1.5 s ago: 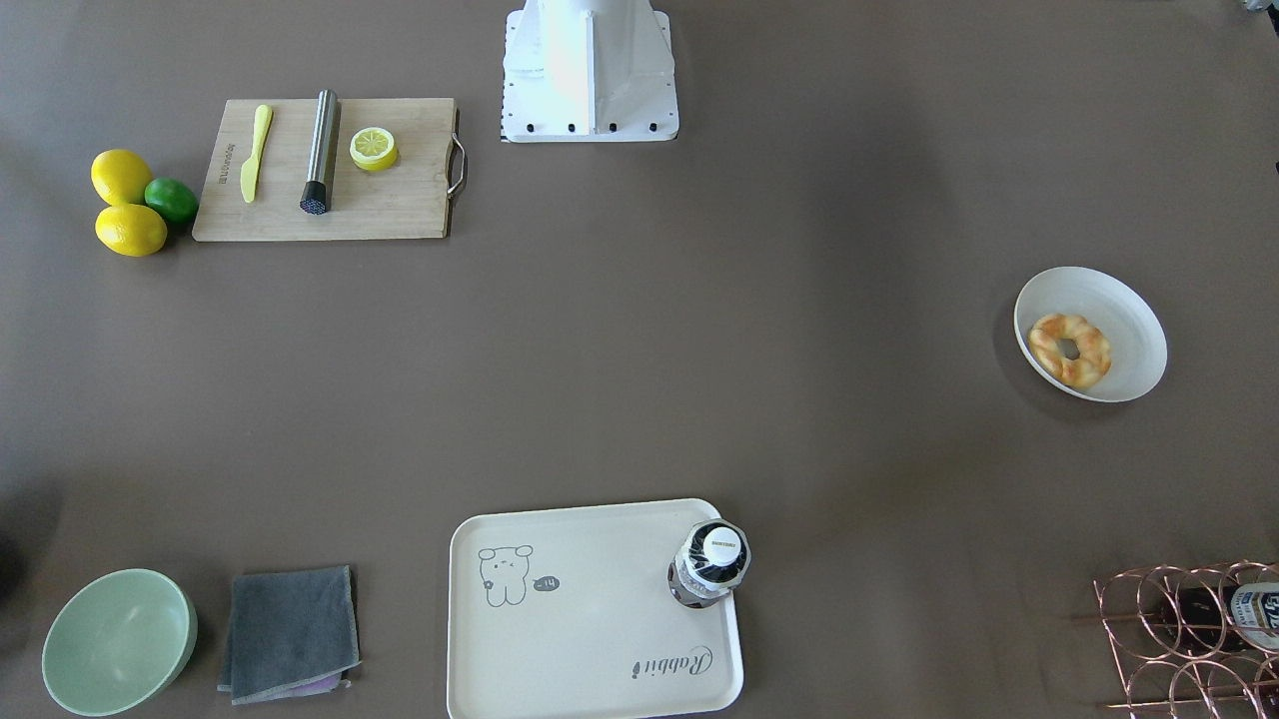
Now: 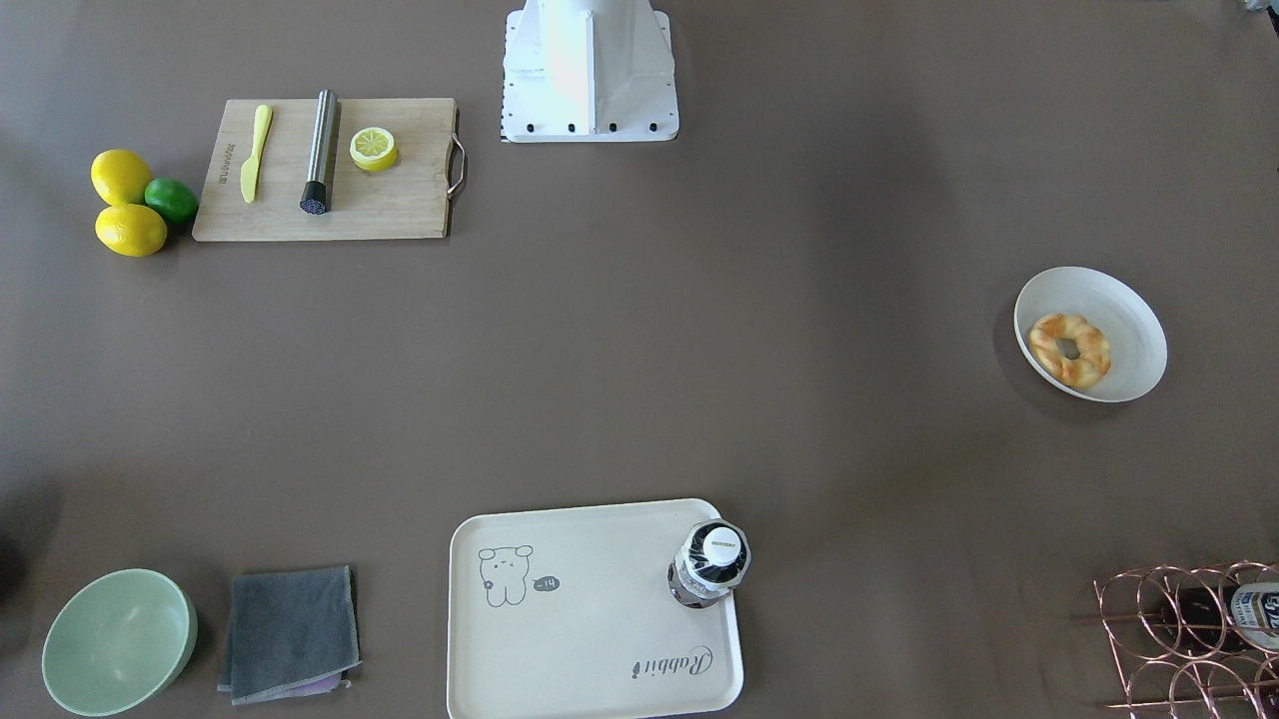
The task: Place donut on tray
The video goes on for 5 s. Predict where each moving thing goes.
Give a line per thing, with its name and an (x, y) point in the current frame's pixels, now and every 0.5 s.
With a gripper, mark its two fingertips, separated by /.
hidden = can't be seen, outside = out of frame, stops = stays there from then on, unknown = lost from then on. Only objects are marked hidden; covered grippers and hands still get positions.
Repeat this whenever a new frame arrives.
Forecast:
robot's left gripper: outside outside outside outside/(1249, 205) outside/(1221, 223) (1276, 248)/(1207, 234) (1223, 277)/(1162, 266) (1197, 309)/(1139, 302) (1185, 324)/(1134, 319) (1168, 332)/(1129, 328) (1136, 336)/(1134, 336)

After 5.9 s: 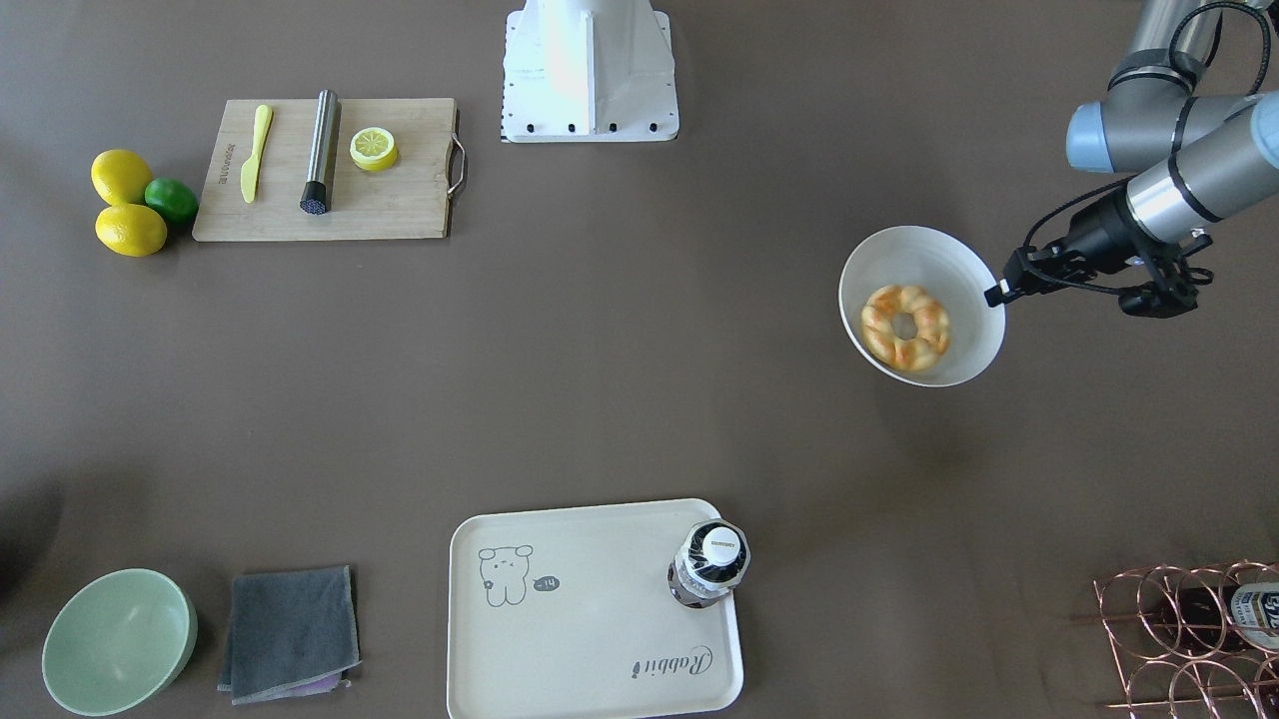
white shallow bowl: (921, 306) (803, 290) (685, 274) (571, 259) (556, 256) (541, 253) (528, 249) (535, 245) (539, 265) (534, 377) (530, 490)
golden twisted donut: (903, 326) (791, 313) (679, 301) (571, 289) (555, 286) (540, 283) (526, 279) (534, 274) (538, 293) (530, 407) (522, 521)
robot's left gripper: (991, 301)/(990, 301) (823, 282)/(821, 283) (700, 253)/(698, 253) (653, 239)/(651, 239) (630, 236)/(629, 236) (625, 233)/(623, 233) (616, 233)/(614, 233) (624, 233)/(604, 233) (656, 218)/(594, 218) (701, 217)/(640, 219) (755, 219)/(697, 224)
robot's right gripper: outside (99, 232)/(17, 257) (285, 243)/(210, 263) (437, 230)/(368, 246) (474, 227)/(409, 238) (469, 231)/(427, 237) (453, 235)/(448, 236) (457, 232)/(454, 233) (459, 244)/(457, 244) (452, 313)/(450, 313) (442, 450)/(440, 449)

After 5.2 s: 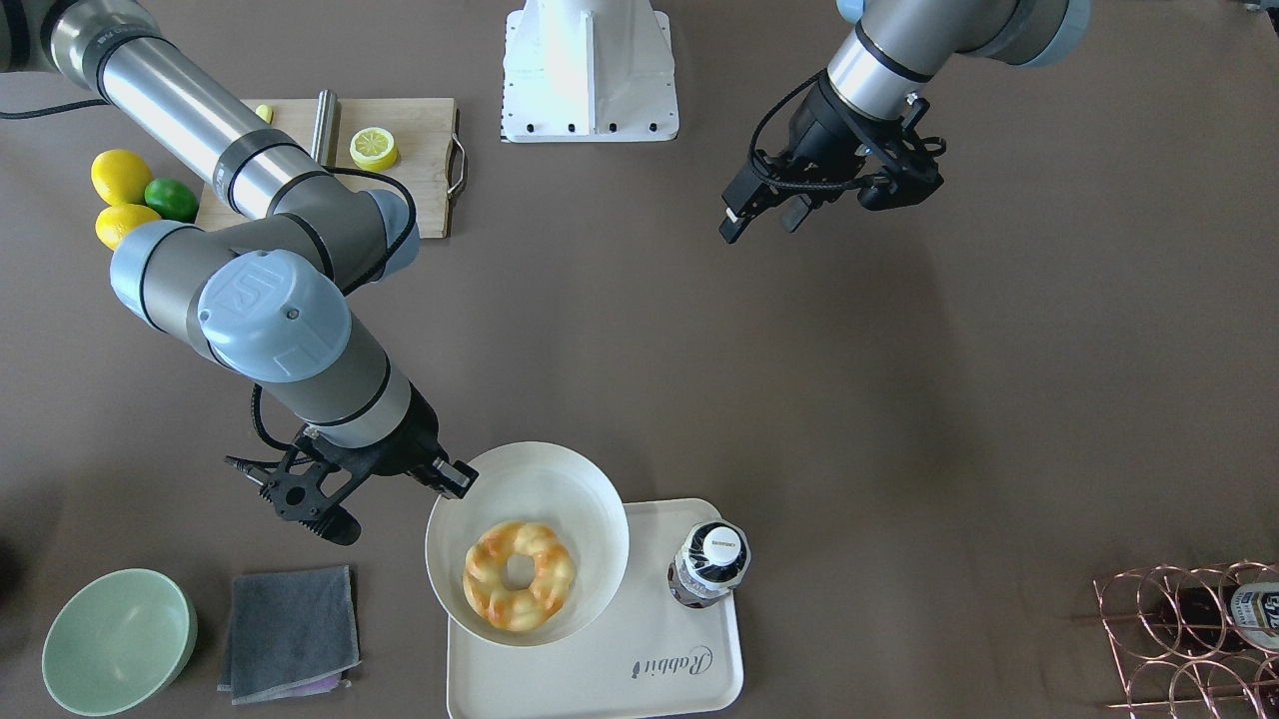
white shallow bowl: (528, 543) (550, 616) (559, 621) (566, 621) stops
golden twisted donut: (518, 575) (534, 646) (541, 648) (547, 645) stops
robot's left gripper: (783, 227)/(727, 236) (834, 243)/(778, 253) (845, 244)/(790, 255) (908, 246)/(852, 254) (1050, 264)/(984, 263) (1216, 251)/(1139, 239) outside/(1217, 208) outside/(1252, 188) outside/(1268, 192) outside outside
robot's right gripper: (451, 496)/(449, 495) (487, 558)/(486, 556) (517, 559)/(515, 557) (523, 573)/(494, 546) (417, 534)/(350, 501) (200, 440)/(130, 425) outside outside outside stops

